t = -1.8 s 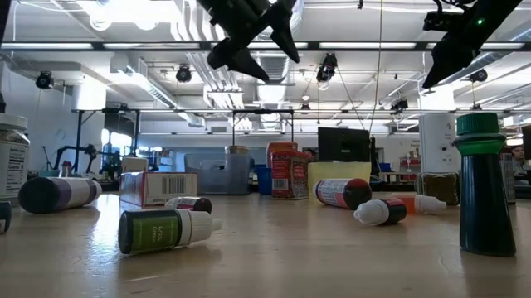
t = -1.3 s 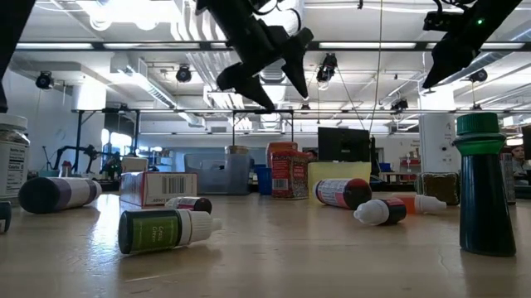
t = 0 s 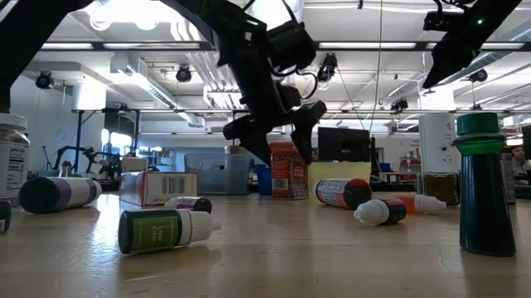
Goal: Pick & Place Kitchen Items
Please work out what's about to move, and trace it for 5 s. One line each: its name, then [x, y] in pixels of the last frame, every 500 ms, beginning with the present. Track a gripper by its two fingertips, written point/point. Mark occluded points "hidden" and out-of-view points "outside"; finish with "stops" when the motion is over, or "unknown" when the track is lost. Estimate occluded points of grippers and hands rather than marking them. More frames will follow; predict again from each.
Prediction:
red carton box: [290, 175] [290, 175] [289, 175] [288, 175] [271, 126] [239, 107] [211, 123] [205, 148] [207, 158] [210, 168] [212, 176]
robot's left gripper: [274, 162]/[306, 157] [280, 161]/[306, 156] [283, 160]/[302, 157] [283, 159]/[302, 157] [273, 114]/[290, 109] [225, 93]/[242, 90] [202, 116]/[218, 115] [199, 139]/[215, 137] [203, 154]/[219, 151] [203, 166]/[220, 163] [205, 164]/[222, 162]

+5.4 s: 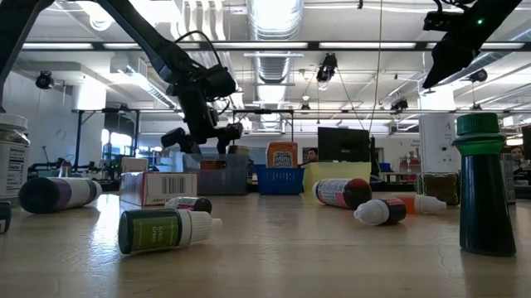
robot's left gripper: [205, 162]/[222, 160] [205, 162]/[223, 160] [204, 153]/[225, 150] [208, 110]/[228, 102] [210, 94]/[229, 82] [246, 34]/[256, 19] outside [201, 15]/[201, 0] [182, 45]/[181, 34] [181, 60]/[179, 49] [171, 61]/[168, 52]
robot's right gripper: [425, 88]/[433, 80] [425, 88]/[433, 80] [425, 88]/[433, 80] [425, 88]/[433, 80] [425, 88]/[433, 80] [425, 88]/[433, 80] [425, 88]/[433, 80] [425, 88]/[433, 80] [419, 85]/[429, 77] [397, 75]/[414, 72] [388, 86]/[405, 82]

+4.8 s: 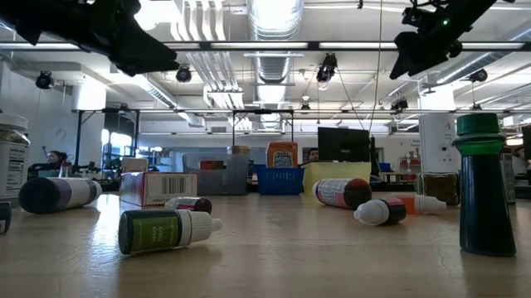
robot's left gripper: [178, 63]/[175, 53] [158, 74]/[156, 67] [152, 84]/[150, 78] [150, 100]/[147, 96] [145, 124]/[141, 123] stops
robot's right gripper: [390, 80]/[407, 77] [386, 92]/[401, 87] [384, 98]/[399, 92] [383, 89]/[397, 83] [373, 54]/[380, 63] [411, 81]/[415, 82] [450, 109]/[455, 108] [448, 133]/[454, 132] [446, 158]/[452, 157] [444, 161]/[455, 160] [449, 172]/[460, 171]

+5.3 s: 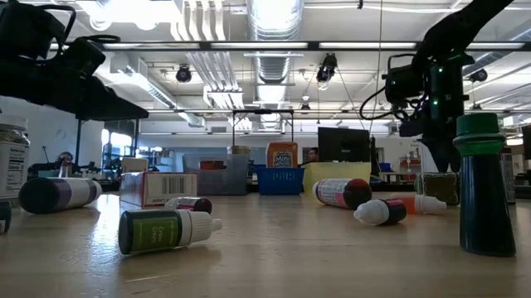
small orange-red bottle: hidden hidden hidden hidden hidden [423, 167] [385, 160] [347, 153] [336, 158] hidden hidden
robot's right gripper: [444, 175]/[455, 174] [446, 183]/[458, 182] [450, 183]/[456, 183] [449, 183]/[454, 183] [449, 183]/[454, 182] [420, 153]/[423, 154] [368, 119]/[370, 120] [342, 145]/[344, 145] [327, 161]/[329, 161] [322, 173]/[324, 174] [318, 177]/[322, 178]

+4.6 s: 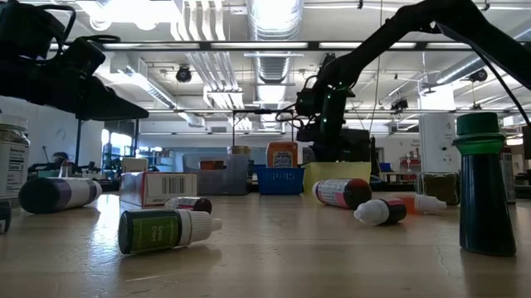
robot's right gripper: [320, 176]/[323, 176] [318, 177]/[322, 178] [321, 168]/[327, 169] [323, 123]/[327, 124] [338, 69]/[339, 71] [357, 45]/[356, 51] [363, 14]/[354, 26] outside/[381, 17] [454, 8]/[412, 44] [467, 77]/[428, 98] [482, 69]/[435, 96]

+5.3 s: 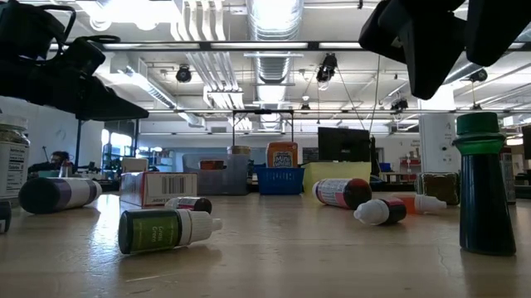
tapered dark green bottle with green cap: [484, 184] [484, 184] [484, 184] [484, 184] [484, 184] [486, 184] [457, 118] [367, 94] [333, 105] [335, 139] [329, 159]
robot's right gripper: [482, 66]/[428, 98] [491, 105]/[436, 129] [504, 138]/[444, 157] [494, 141]/[453, 154] [489, 143]/[465, 151] [490, 142]/[467, 150] [474, 82]/[458, 92] [360, 74]/[357, 78] [333, 92]/[333, 94] [333, 128]/[334, 129] [326, 151]/[328, 151]

